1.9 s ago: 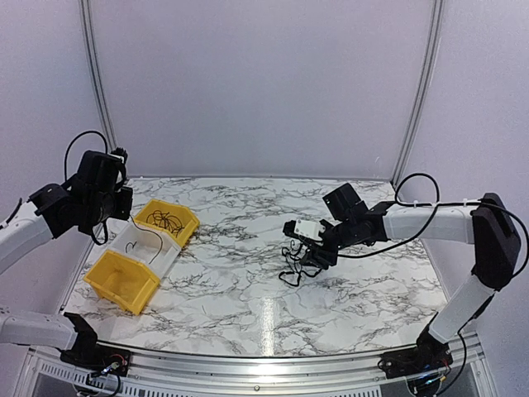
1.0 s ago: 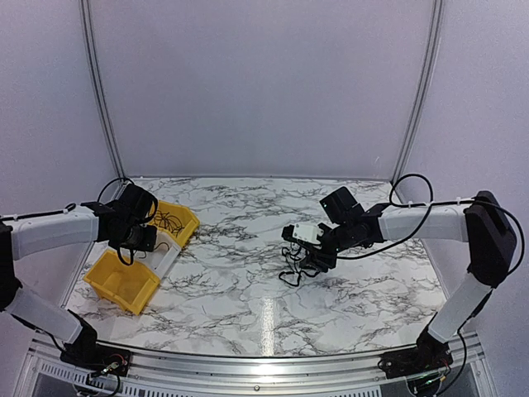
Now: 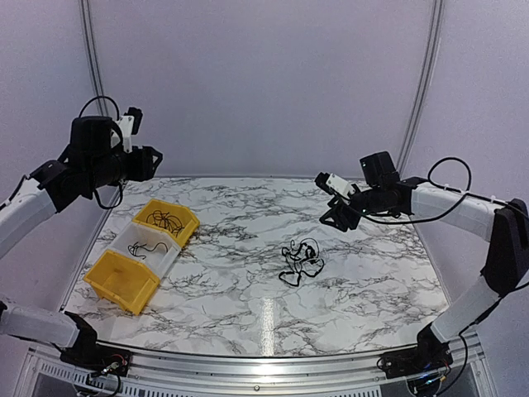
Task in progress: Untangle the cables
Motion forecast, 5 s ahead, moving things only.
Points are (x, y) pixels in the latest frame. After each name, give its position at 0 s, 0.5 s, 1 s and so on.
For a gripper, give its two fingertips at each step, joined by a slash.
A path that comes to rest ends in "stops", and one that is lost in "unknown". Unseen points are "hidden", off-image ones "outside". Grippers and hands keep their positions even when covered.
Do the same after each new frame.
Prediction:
thin black cable: (302, 254) (302, 254) (302, 254) (302, 254) (302, 254) (302, 253) (303, 252) (307, 216) (310, 197) (309, 219) (308, 241)
thick black cable: (300, 266) (300, 266) (300, 266) (300, 266) (300, 266) (301, 268) (300, 269) (301, 267) (302, 274) (301, 277) (301, 280)
thin white cable: (299, 262) (299, 262) (299, 262) (299, 262) (299, 262) (300, 263) (300, 264) (301, 263) (303, 269) (304, 271) (305, 273)
robot's left gripper: (144, 157)/(163, 158) (216, 204)/(228, 210) (222, 211)/(236, 218) (221, 210)/(235, 217) (224, 211)/(238, 218) (267, 247)/(285, 257) (281, 234)/(300, 240) (289, 239)/(304, 242) (290, 245)/(303, 247) (273, 245)/(289, 250) (244, 216)/(265, 225)
robot's right gripper: (320, 222)/(328, 207) (318, 236)/(324, 226) (314, 241)/(318, 234) (312, 239)/(316, 232) (311, 242)/(311, 242) (302, 236)/(302, 236) (301, 232)/(301, 232) (304, 180)/(304, 180) (338, 103)/(338, 103) (336, 129)/(336, 128) (317, 202)/(317, 202)

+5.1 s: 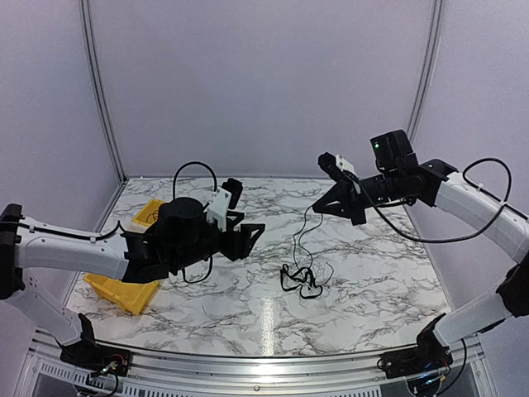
thin black cable: (308, 244) (297, 252) (292, 249) (268, 230) (193, 203) (139, 227) (136, 238) (140, 247) stops
robot's left gripper: (244, 217)/(264, 228) (269, 237)/(282, 252) (284, 236)/(289, 242) (242, 207)/(243, 207) (170, 176)/(171, 176) (121, 200)/(121, 200) (113, 211)/(113, 211) (121, 233)/(122, 233) (137, 246)/(138, 246) (126, 232)/(143, 229) (122, 229)/(133, 227)
robot's right gripper: (314, 209)/(314, 208) (299, 222)/(299, 222) (298, 223)/(298, 223) (296, 228)/(296, 220) (297, 249)/(299, 236) (298, 251)/(300, 237) (299, 250)/(301, 237) (298, 253)/(301, 240) (298, 254)/(300, 241) (297, 257)/(298, 243) (295, 260)/(296, 246)

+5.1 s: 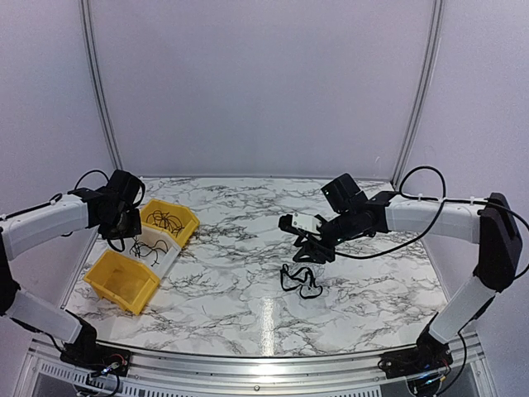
thin white cable: (307, 271) (307, 271) (307, 271) (307, 271) (306, 270) (303, 264) (301, 260) (301, 257) (297, 250) (292, 243) (287, 245)
thin white cable: (305, 274) (305, 274) (305, 274) (305, 274) (305, 274) (305, 274) (304, 273) (304, 272) (301, 268) (298, 265) (298, 265)
robot's left gripper: (124, 229)/(129, 229) (137, 246)/(137, 246) (127, 234)/(142, 228) (113, 193)/(144, 188) (191, 194)/(212, 198) (230, 232)/(246, 233) (216, 233)/(234, 232) (215, 234)/(233, 233) (232, 213)/(248, 211) (250, 210)/(260, 202) (255, 201)/(255, 201)
robot's right gripper: (295, 260)/(296, 246) (295, 260)/(296, 246) (296, 260)/(297, 246) (303, 266)/(305, 252) (310, 259)/(313, 247) (292, 240)/(297, 231) (289, 261)/(294, 250) (292, 250)/(292, 250) (276, 208)/(277, 207) (269, 212)/(269, 211) (267, 227)/(269, 220)

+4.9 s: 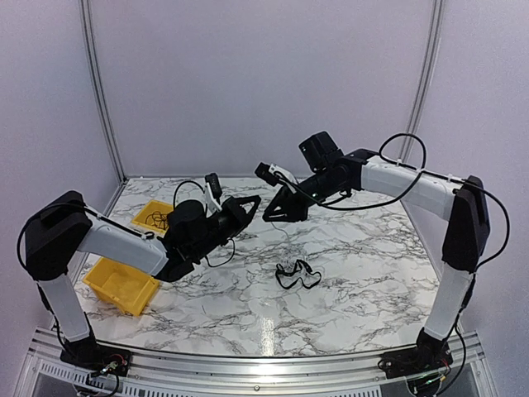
thin white cable: (288, 245) (272, 246) (214, 210) (47, 142) (137, 172) (94, 240) (115, 272) (122, 289) stops
thin white cable: (298, 265) (295, 266) (286, 261) stops
robot's left gripper: (258, 199)/(258, 199) (238, 212)/(238, 211) (176, 165)/(176, 165) (57, 61)/(57, 61) (81, 115)/(82, 115) (61, 167)/(61, 166) (82, 199)/(83, 199) (106, 248)/(106, 248) (110, 275)/(112, 273) (103, 252)/(120, 244) (171, 204)/(190, 203)
robot's right gripper: (265, 220)/(266, 215) (285, 268)/(290, 258) (288, 261)/(290, 258) (294, 258)/(296, 254) (293, 259)/(297, 253) (292, 259)/(296, 252) (292, 259)/(296, 252) (295, 257)/(299, 249) (295, 239)/(299, 229) (295, 240)/(299, 230) (294, 250)/(298, 240)

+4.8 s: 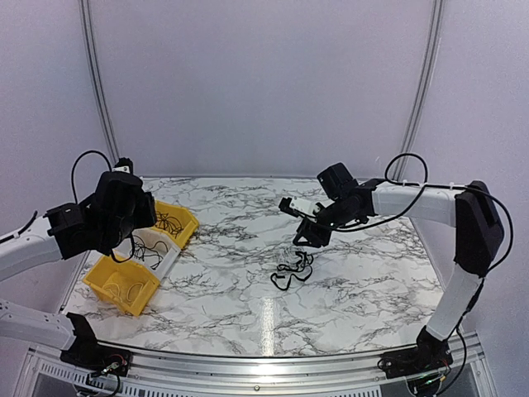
thin white cable: (286, 257) (286, 257) (286, 257) (287, 256) (288, 249) (290, 235) (295, 214) (303, 196) (297, 233) (291, 251) (286, 254)
robot's left gripper: (134, 204)/(154, 201) (238, 236)/(255, 241) (259, 247)/(275, 249) (264, 249)/(279, 251) (263, 241)/(279, 248) (283, 225)/(296, 232) (298, 239)/(300, 241) (299, 238)/(299, 238) (280, 243)/(281, 243) (283, 249)/(283, 249) (283, 250)/(284, 251)
robot's right gripper: (295, 243)/(299, 233) (298, 251)/(303, 242) (298, 245)/(302, 238) (299, 239)/(299, 238) (297, 198)/(297, 198) (290, 208)/(290, 208) (303, 126)/(303, 126) (332, 96)/(332, 96) (334, 209)/(341, 199) (304, 247)/(305, 223) (287, 248)/(287, 241)

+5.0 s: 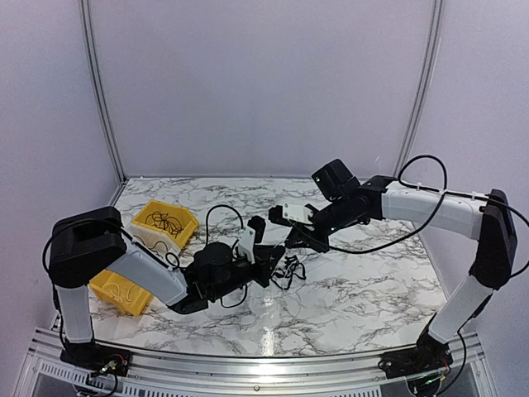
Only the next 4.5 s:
thick black cable: (288, 270) (288, 269) (281, 260) (279, 252) (294, 262) (303, 271) stops
thin white cable: (286, 254) (284, 247) (283, 230) (284, 212) (289, 211) (289, 216) stops
robot's left gripper: (282, 250)/(284, 251) (269, 258)/(273, 260) (270, 258)/(270, 259) (260, 265)/(261, 265) (241, 247)/(252, 252) (266, 215)/(277, 220) (278, 213)/(292, 218) (261, 230)/(279, 236) (281, 228)/(295, 233) (285, 232)/(289, 234)
robot's right gripper: (287, 246)/(287, 243) (287, 225)/(287, 225) (289, 205)/(289, 205) (298, 186)/(298, 186) (309, 172)/(309, 172) (293, 196)/(293, 195) (290, 200)/(290, 200) stops

